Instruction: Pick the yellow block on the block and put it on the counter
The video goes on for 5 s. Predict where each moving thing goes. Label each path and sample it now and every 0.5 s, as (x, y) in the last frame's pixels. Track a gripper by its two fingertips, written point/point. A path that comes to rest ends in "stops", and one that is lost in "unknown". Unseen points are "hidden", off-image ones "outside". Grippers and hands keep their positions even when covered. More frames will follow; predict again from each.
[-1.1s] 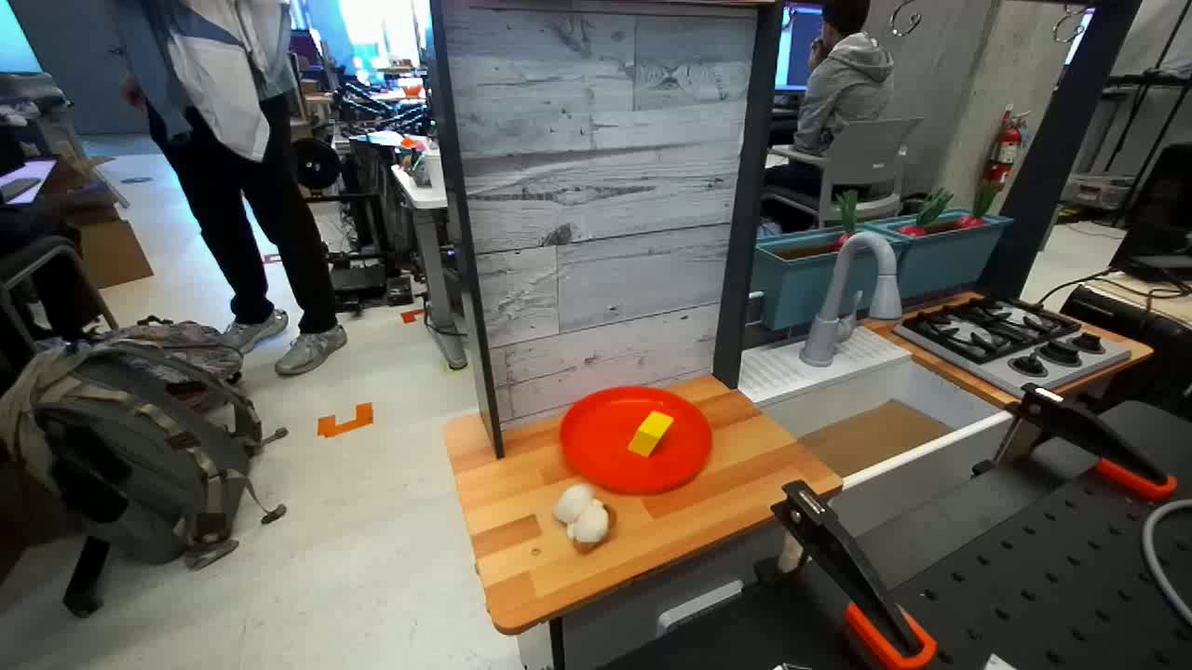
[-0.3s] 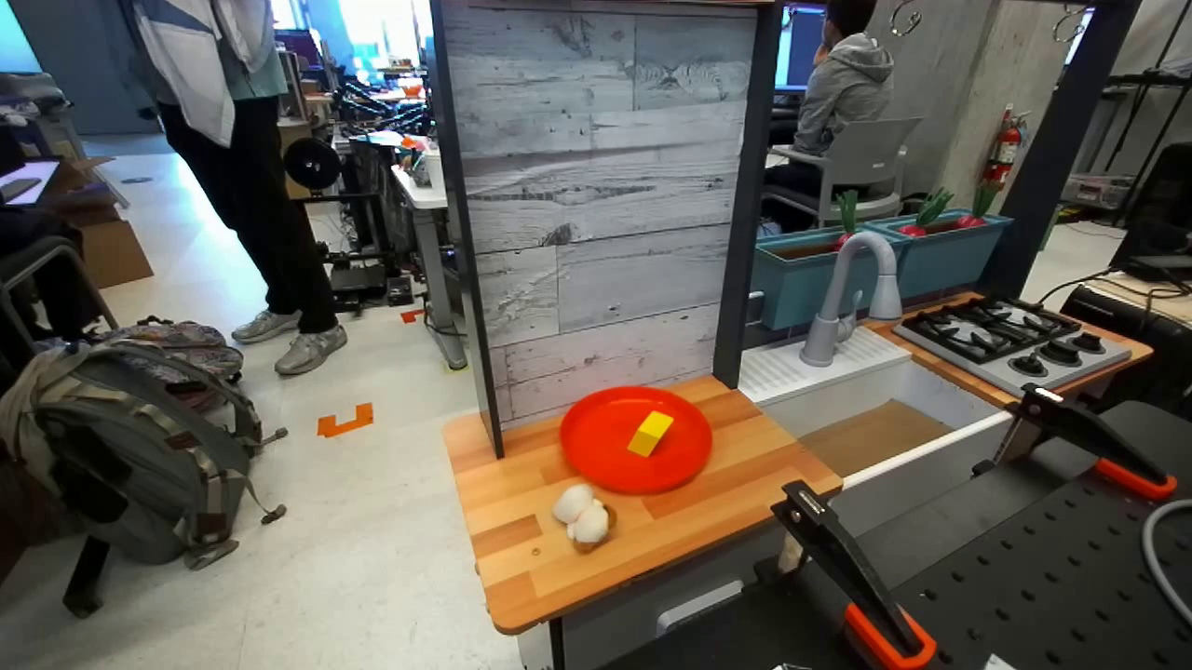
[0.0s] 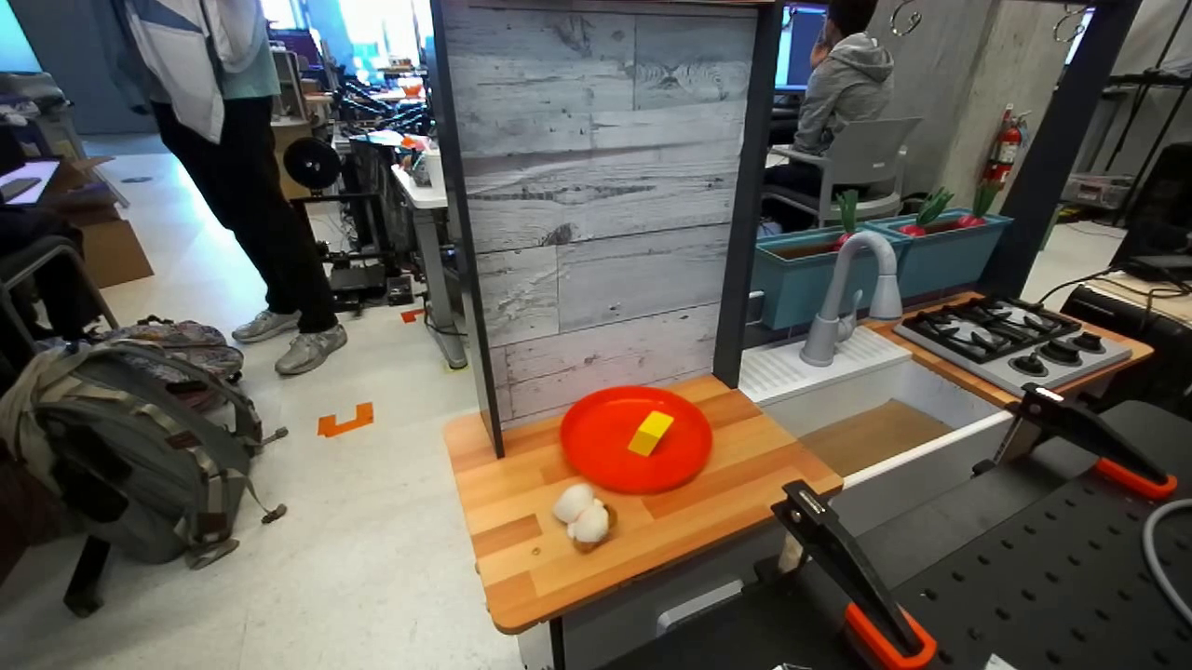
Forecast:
gripper: outside (1049, 46)/outside (1049, 45)/outside (1049, 45)/outside (1010, 79)/(982, 43) (869, 150)/(811, 141) (777, 276)/(714, 293) (759, 338)/(696, 358) (745, 348)/(683, 368) (719, 388)/(656, 410) (687, 394)/(635, 427)

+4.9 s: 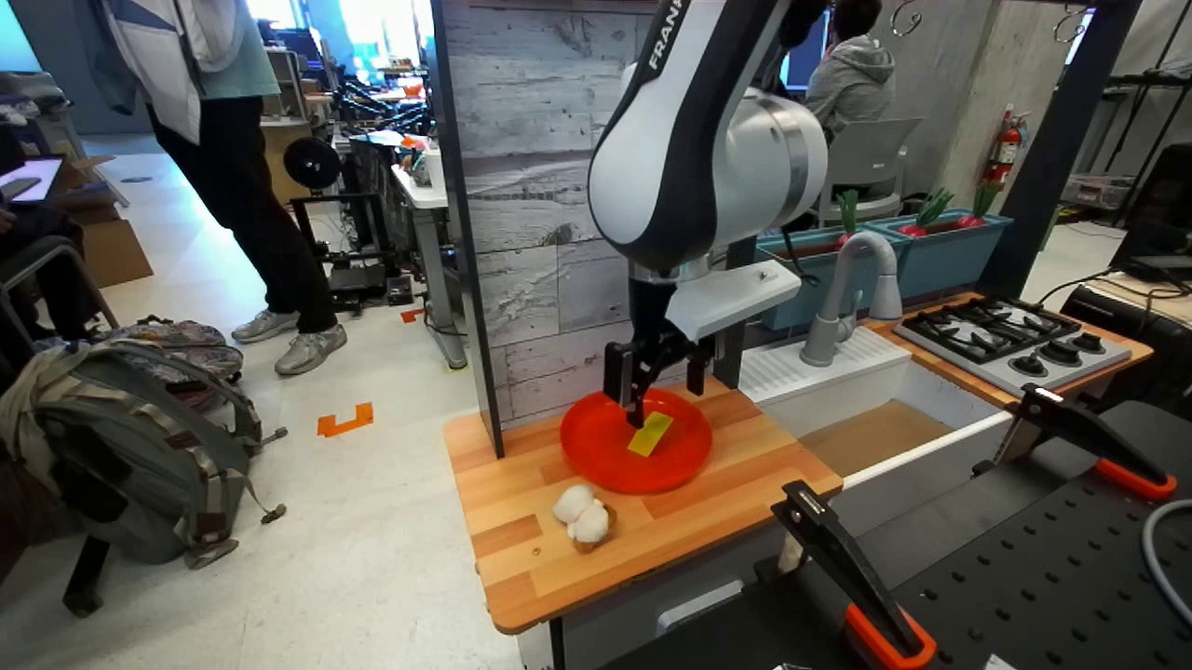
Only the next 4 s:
yellow block: (650, 434) (650, 434) (654, 431) (652, 430) (710, 439) (788, 432) (780, 425) (756, 434) (753, 440)
gripper: (693, 392)/(639, 423) (675, 400)/(627, 436) (662, 415)/(638, 433) (654, 416)/(631, 433) (712, 424)/(688, 441) (792, 419)/(765, 432) (792, 407)/(765, 420) (760, 421)/(734, 433) (760, 427)/(729, 439)

